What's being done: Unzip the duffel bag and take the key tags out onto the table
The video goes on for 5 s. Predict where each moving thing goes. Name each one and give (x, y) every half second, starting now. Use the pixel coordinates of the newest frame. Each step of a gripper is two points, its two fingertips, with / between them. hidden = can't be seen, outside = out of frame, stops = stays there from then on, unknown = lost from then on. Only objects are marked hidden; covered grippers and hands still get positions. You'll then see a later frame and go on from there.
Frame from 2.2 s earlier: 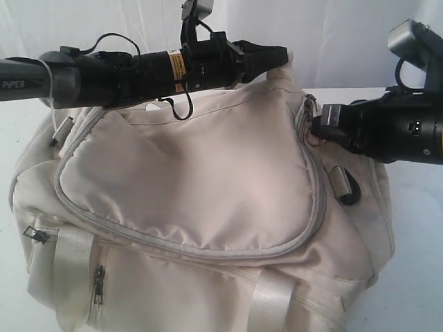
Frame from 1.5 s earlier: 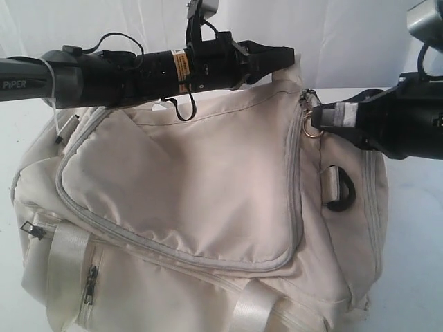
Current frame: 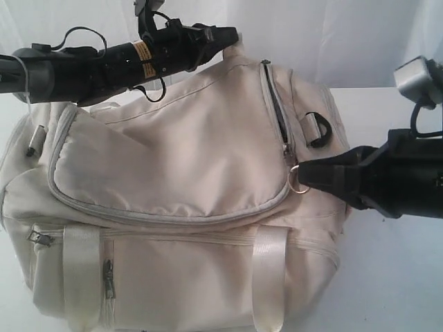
cream duffel bag: (176, 202) (179, 203) (181, 207) (181, 211) stops
robot's left gripper: (262, 28)/(264, 27) (264, 27)/(265, 26) (268, 32)/(272, 29) (274, 39)/(287, 30) (260, 69)/(275, 64) (245, 229)/(256, 249) (289, 262)/(311, 292) (290, 263)/(314, 284) (310, 258)/(326, 270) (319, 269)/(322, 271) (318, 268)/(321, 271)
robot's right gripper: (296, 171)/(296, 171) (293, 233)/(294, 233) (285, 244)/(286, 244) (286, 252)/(287, 252) (289, 250)/(289, 250) (288, 250)/(289, 250) (283, 258)/(283, 257) (279, 264)/(279, 263) (280, 265)/(280, 265) stops

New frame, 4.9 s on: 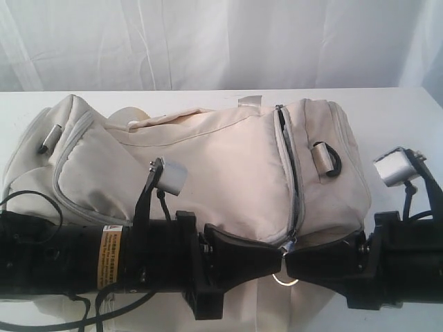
robot's left gripper: (318, 268)/(321, 271) (318, 271)/(321, 274) (318, 281)/(321, 285) (318, 283)/(321, 286) (315, 302)/(329, 327) (315, 282)/(330, 305) (310, 263)/(327, 282) (293, 233)/(331, 254) (306, 241)/(330, 242) (309, 247)/(330, 240) (318, 248)/(323, 247)
robot's right gripper: (283, 265)/(283, 265) (283, 262)/(283, 262) (281, 264)/(282, 264) (280, 264)/(281, 264) (275, 245)/(275, 245) (278, 251)/(279, 251) (284, 258)/(284, 257) (287, 252)/(287, 252) (284, 244)/(284, 243) (282, 238)/(282, 238) (283, 234)/(283, 234)

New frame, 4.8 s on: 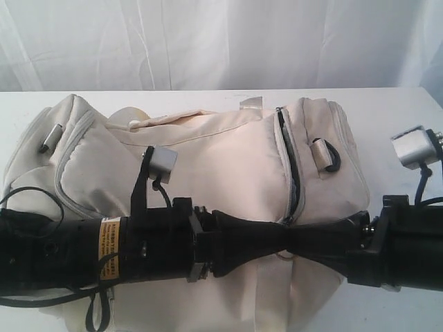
robot's left gripper: (314, 246)/(328, 242) (318, 248)/(323, 247) (318, 247)/(322, 246) (316, 246)/(318, 245) (309, 264)/(312, 264) (315, 272)/(317, 272) (302, 272)/(305, 272) (276, 227)/(279, 227) (242, 181)/(245, 181) (176, 179)/(179, 178) (77, 145)/(80, 143)
robot's right gripper: (282, 238)/(283, 238) (283, 233)/(283, 232) (282, 233)/(285, 232) (286, 206)/(313, 205) (297, 191)/(326, 194) (275, 178)/(294, 184) (277, 146)/(278, 146) (301, 126)/(303, 126) (301, 128)/(302, 128) stops

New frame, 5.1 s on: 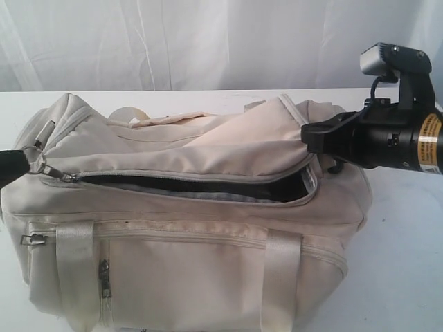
robot's left gripper: (61, 143)/(64, 141) (9, 154)/(13, 152) (12, 152)/(16, 150) (22, 146)/(25, 145) (27, 154)/(31, 153) (32, 150)/(36, 149) (2, 128)/(6, 127) (30, 102)/(33, 101) (13, 171)/(49, 173) (5, 197)/(49, 205) (19, 168)/(63, 177)
robot's right gripper: (300, 133)/(302, 133) (296, 138)/(299, 137) (260, 121)/(287, 99) (153, 203)/(170, 144) (49, 229)/(70, 172) (62, 197)/(63, 193) (56, 196)/(57, 193) (55, 205)/(56, 201) (62, 206)/(63, 203) (60, 196)/(62, 193) (60, 187)/(62, 184)

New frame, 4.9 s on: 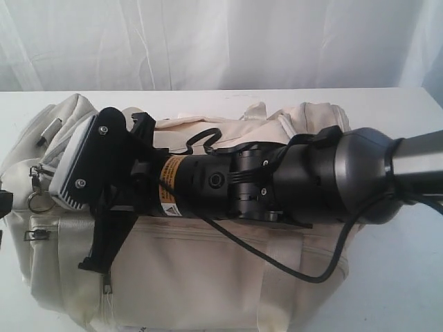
robot's left gripper: (13, 165)/(57, 173) (31, 168)/(73, 182) (49, 162)/(90, 181) (53, 149)/(82, 159) (47, 146)/(76, 157) (78, 166)/(89, 172) (68, 155)/(72, 156) (43, 153)/(53, 155) (48, 170)/(88, 172) (53, 170)/(91, 170) (41, 163)/(80, 156)
robot's right gripper: (60, 187)/(62, 184) (61, 185)/(62, 182) (60, 181)/(62, 179) (59, 189)/(61, 186) (59, 190)/(61, 187) (61, 190)/(62, 188) (69, 189)/(70, 186) (76, 189)/(77, 187) (66, 188)/(68, 185) (61, 180)/(63, 177) (62, 179)/(63, 176)

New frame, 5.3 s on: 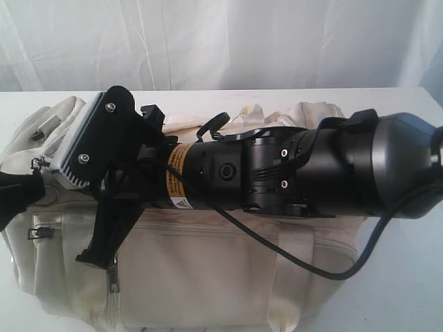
robot's left gripper: (48, 168)/(85, 157) (69, 181)/(104, 172) (63, 161)/(94, 148) (71, 163)/(96, 151) (72, 161)/(97, 150) (41, 125)/(52, 119) (28, 122)/(31, 121) (14, 125)/(36, 122) (57, 164)/(87, 188) (81, 167)/(111, 197) (62, 139)/(96, 161)
robot's right gripper: (62, 179)/(63, 176) (62, 179)/(63, 176) (61, 178)/(63, 175) (62, 178)/(63, 175) (64, 178)/(66, 175) (71, 177)/(72, 175) (70, 177)/(72, 174) (67, 175)/(68, 172) (66, 156)/(68, 153) stops

